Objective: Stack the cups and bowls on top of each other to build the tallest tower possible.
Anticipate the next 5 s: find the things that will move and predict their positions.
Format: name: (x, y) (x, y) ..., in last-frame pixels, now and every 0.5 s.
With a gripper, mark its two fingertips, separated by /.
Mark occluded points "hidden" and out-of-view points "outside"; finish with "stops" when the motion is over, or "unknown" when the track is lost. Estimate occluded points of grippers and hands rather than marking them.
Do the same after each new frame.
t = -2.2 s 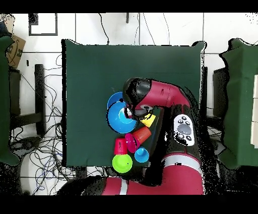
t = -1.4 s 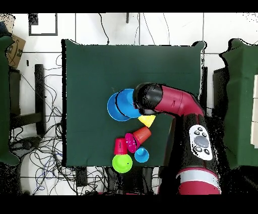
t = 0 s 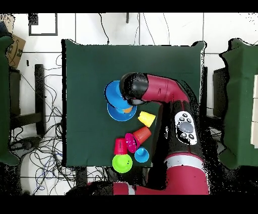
light blue bowl: (119, 94) (116, 92) (115, 96) (114, 100) (116, 101) (115, 102) (114, 102) (114, 101) (114, 98) (111, 88) (107, 78)
gripper: (135, 94)/(135, 94) (133, 91)/(133, 91) (132, 95)/(132, 95) (130, 100)/(130, 100) (131, 99)/(131, 99) (128, 94)/(128, 94) (126, 93)/(126, 93) (127, 92)/(127, 92) (127, 89)/(127, 89) (124, 82)/(124, 82) (120, 71)/(120, 71)

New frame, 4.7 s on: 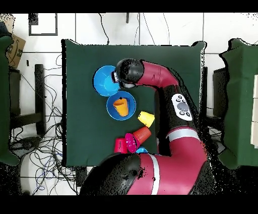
light blue bowl: (108, 81) (106, 77) (107, 79) (104, 82) (102, 80) (109, 73) (120, 85) (122, 92) (121, 93) (121, 94) (117, 91)
small orange cup: (121, 107) (121, 105) (121, 105) (121, 105) (121, 105) (121, 105) (121, 105) (121, 105) (121, 105) (127, 105) (127, 102)
gripper: (121, 75)/(121, 75) (119, 72)/(119, 72) (119, 73)/(119, 73) (116, 76)/(116, 76) (116, 73)/(116, 73) (126, 68)/(126, 68) (136, 81)/(136, 81) (137, 88)/(137, 88) (136, 89)/(136, 89) (133, 86)/(133, 86) (130, 85)/(130, 85)

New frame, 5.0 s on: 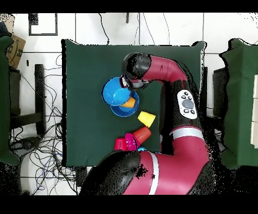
light blue bowl: (117, 91) (111, 91) (110, 89) (114, 88) (114, 88) (112, 85) (113, 78) (108, 78) (106, 84) (112, 91) (118, 92)
darker blue bowl: (125, 103) (125, 102) (123, 102) (124, 105) (126, 106) (130, 107) stops
small orange cup: (127, 102) (125, 101) (125, 102) (126, 104) (128, 105) (131, 107) (131, 106) (131, 107) stops
gripper: (130, 85)/(130, 85) (125, 85)/(125, 85) (125, 86)/(125, 86) (130, 85)/(130, 85) (129, 84)/(129, 84) (127, 77)/(127, 77) (130, 72)/(130, 72) (122, 72)/(122, 72) (119, 78)/(119, 78) (126, 84)/(126, 84) (131, 86)/(131, 86)

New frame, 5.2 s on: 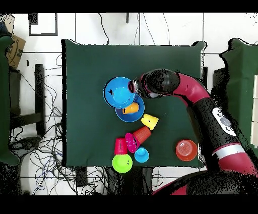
light blue bowl: (120, 92) (121, 92) (121, 96) (123, 98) (124, 99) (126, 100) (127, 102) stops
gripper: (132, 85)/(132, 85) (133, 85)/(133, 85) (133, 88)/(133, 88) (134, 91)/(134, 91) (136, 91)/(136, 91) (138, 92)/(138, 92) (139, 96)/(139, 96) (139, 97)/(139, 97) (137, 98)/(141, 96) (136, 98)/(143, 96) (137, 98)/(144, 95)

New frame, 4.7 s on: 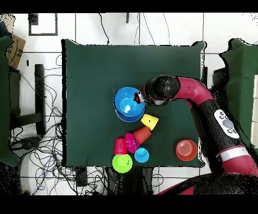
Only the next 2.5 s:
gripper: (136, 98)/(143, 96) (139, 96)/(146, 94) (146, 96)/(153, 94) (161, 94)/(168, 91) (175, 93)/(180, 88) (180, 103)/(185, 97)

